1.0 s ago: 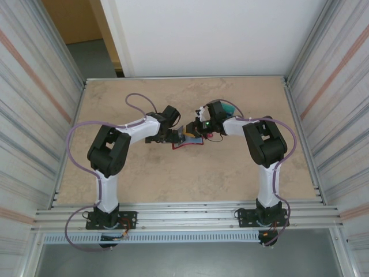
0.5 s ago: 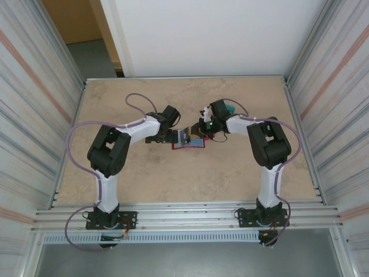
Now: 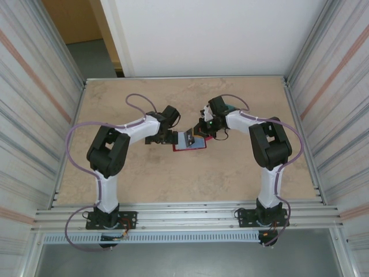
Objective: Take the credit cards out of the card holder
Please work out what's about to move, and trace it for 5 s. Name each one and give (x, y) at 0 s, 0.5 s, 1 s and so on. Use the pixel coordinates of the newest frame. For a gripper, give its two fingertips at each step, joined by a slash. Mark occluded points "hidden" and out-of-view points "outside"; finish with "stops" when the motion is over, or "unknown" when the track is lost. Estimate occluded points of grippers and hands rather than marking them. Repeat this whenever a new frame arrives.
black credit card: (190, 137) (192, 138) (192, 140) (198, 137) (208, 128) (216, 118) (222, 114) (223, 116) (223, 118) (222, 119) (221, 120)
robot's left gripper: (153, 140)/(172, 140) (160, 134)/(179, 135) (159, 138)/(178, 138) (160, 139)/(179, 140) (154, 139)/(173, 139) (151, 138)/(170, 138) (163, 137)/(182, 138) (162, 140)/(181, 143) (158, 138)/(177, 140) (156, 138)/(175, 140) (155, 138)/(173, 140)
robot's right gripper: (192, 135)/(193, 135) (194, 133)/(194, 133) (194, 135)/(194, 135) (193, 138)/(193, 138) (200, 129)/(201, 129) (218, 113)/(218, 113) (222, 108)/(223, 108) (220, 112)/(220, 112) (220, 116)/(220, 115) (221, 117)/(221, 117) (221, 120)/(223, 118)

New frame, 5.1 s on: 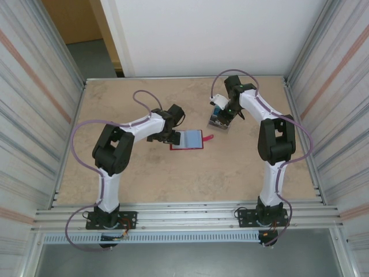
red card holder: (187, 140) (183, 141) (180, 142) stops
robot's left gripper: (154, 138)/(173, 140) (149, 141)/(168, 143) (143, 135)/(163, 136) (136, 137)/(156, 137) (100, 137)/(121, 130) (97, 135)/(118, 130) (104, 133)/(124, 131) (109, 127)/(128, 127) (112, 128)/(131, 129) (114, 129)/(133, 129) unknown
robot's right gripper: (221, 120)/(223, 117) (220, 116)/(223, 112) (229, 117)/(236, 114) (246, 124)/(260, 124) (252, 129)/(274, 133) (254, 134)/(275, 138) (249, 130)/(269, 132) (246, 128)/(265, 128) stops

